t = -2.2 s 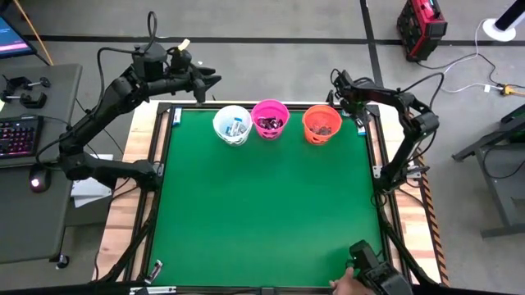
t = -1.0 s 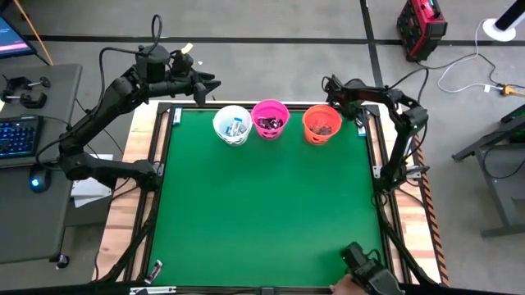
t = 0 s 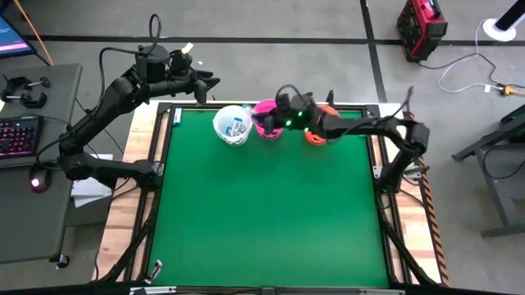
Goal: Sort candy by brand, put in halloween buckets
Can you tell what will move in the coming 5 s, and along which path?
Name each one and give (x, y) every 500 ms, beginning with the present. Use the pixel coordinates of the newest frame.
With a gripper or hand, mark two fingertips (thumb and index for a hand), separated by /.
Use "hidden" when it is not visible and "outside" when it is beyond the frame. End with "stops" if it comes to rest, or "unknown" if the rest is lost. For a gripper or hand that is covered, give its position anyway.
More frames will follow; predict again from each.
white and blue candy bar: (249, 110) (236, 123) (231, 129) stops
white and blue candy bar: (177, 116) (177, 116) (177, 116) (177, 116) (177, 116) (181, 117) (188, 118) (195, 118) (198, 120) stops
hand on the left: outside outside outside (171, 284)/(164, 275) (172, 285)/(166, 276) (173, 287)/(166, 277) (172, 287)/(166, 278) (171, 287)/(166, 278) (176, 288)/(170, 281) (185, 290)/(176, 284) (190, 290)/(180, 285)
robot's left gripper: (213, 74)/(219, 79) (213, 75)/(219, 79) (206, 73)/(214, 76) (186, 101)/(194, 104) (179, 107)/(187, 109) (175, 111)/(182, 114) (176, 116)/(181, 119) (188, 108)/(188, 108) (198, 88)/(198, 88) (197, 107)/(199, 107) (194, 116)/(202, 113)
robot's right gripper: (257, 113)/(257, 113) (233, 120)/(236, 118) (239, 96)/(244, 93) (263, 89)/(270, 85) (265, 97)/(271, 92) (267, 99)/(273, 95) stops

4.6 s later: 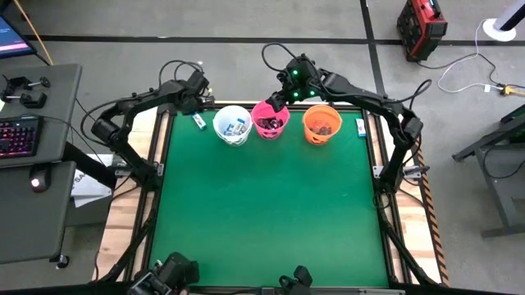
white and blue candy bar: (199, 121) (199, 121) (199, 121) (200, 123) hidden hidden (244, 131) stops
robot's left gripper: (194, 111)/(198, 110) (193, 117)/(201, 114) (193, 119)/(201, 116) (197, 123)/(204, 121) (191, 95)/(191, 94) (232, 122)/(232, 122) (235, 124)/(239, 126) (225, 177)/(230, 181) (172, 233)/(177, 241) (151, 259)/(156, 270) (155, 258)/(160, 268)
robot's right gripper: (266, 102)/(273, 98) (267, 103)/(273, 98) (268, 106)/(274, 101) (265, 111)/(272, 105) (264, 104)/(270, 99) (272, 90)/(278, 84) (276, 90)/(282, 85) (280, 101)/(285, 94) (267, 135)/(271, 128) (266, 153)/(272, 145) (271, 156)/(276, 146)

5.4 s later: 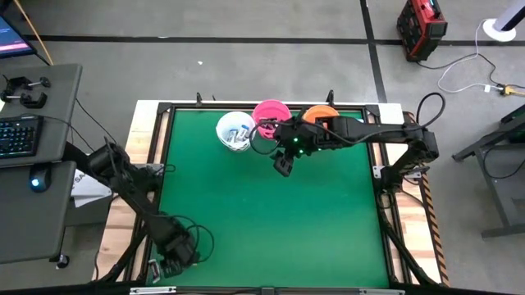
dark brown candy bar: (154, 270) hidden hidden hidden hidden (272, 125) stops
hand on the left: outside outside outside outside outside outside outside outside (182, 285)/(170, 277) (173, 280)/(160, 271) (173, 280)/(160, 271)
hand on the right: outside outside outside outside outside outside outside (371, 278)/(388, 271) (367, 282)/(384, 276) (358, 290)/(372, 284) outside
robot's left gripper: (161, 254)/(163, 265) (149, 258)/(150, 270) (150, 263)/(150, 268) (190, 239)/(190, 239) (253, 153)/(253, 153) (264, 111)/(267, 114) (265, 111)/(270, 118) (258, 73)/(263, 76) (235, 51)/(241, 55) (220, 43)/(225, 46) (220, 44)/(225, 47)
robot's right gripper: (272, 157)/(277, 147) (271, 157)/(276, 147) (271, 158)/(276, 148) (276, 147)/(282, 137) (296, 116)/(304, 108) (301, 108)/(312, 102) (328, 90)/(340, 90) (343, 82)/(354, 83) (352, 99)/(363, 98) (348, 110)/(359, 111) (355, 117)/(366, 119)

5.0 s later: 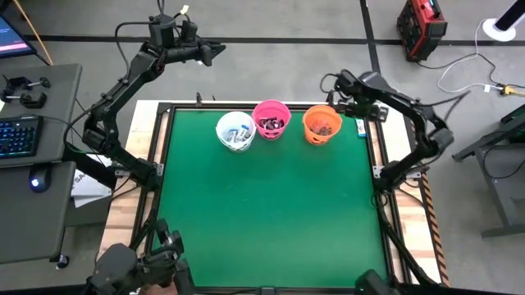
white and blue candy bar: (361, 127) (361, 127) hidden hidden hidden hidden (231, 118) (233, 131) stops
robot's left gripper: (220, 44)/(225, 47) (221, 44)/(225, 47) (220, 44)/(225, 47) (220, 44)/(225, 47) (220, 45)/(225, 48) (220, 45)/(225, 48) (223, 47)/(227, 50) (234, 57)/(237, 62) (239, 80)/(243, 86) (236, 132)/(237, 138) (209, 143)/(207, 148)
robot's right gripper: (355, 117)/(366, 119) (360, 124)/(367, 131) (359, 126)/(364, 135) (356, 133)/(358, 135) (355, 110)/(355, 110) (295, 87)/(295, 87) (237, 122)/(237, 122) (240, 125)/(243, 123) (263, 127)/(266, 116) (288, 116)/(291, 105) (294, 123)/(301, 114)

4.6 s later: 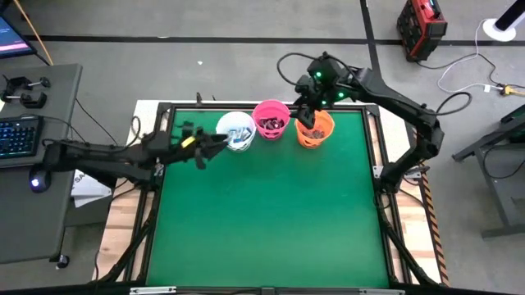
robot's left gripper: (230, 136)/(231, 142) (208, 145)/(206, 150) (210, 153)/(210, 156) (210, 154)/(210, 156) (210, 154)/(210, 156) (210, 154)/(210, 156) (202, 148)/(201, 151) (206, 155)/(206, 157) (206, 159)/(206, 162) (207, 167)/(206, 172) (207, 167)/(206, 172)
robot's right gripper: (290, 116)/(294, 105) (296, 128)/(303, 119) (324, 152)/(332, 140) (326, 167)/(329, 161) (322, 171)/(322, 168) (323, 179)/(323, 178) (326, 176)/(326, 175) (332, 166)/(332, 165) stops

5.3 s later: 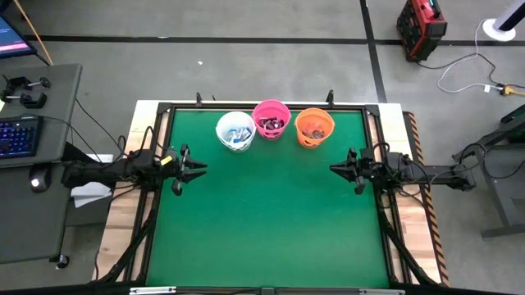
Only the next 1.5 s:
hand on the left: outside (3, 223)/(14, 217) (22, 185)/(38, 166) (22, 185)/(34, 166)

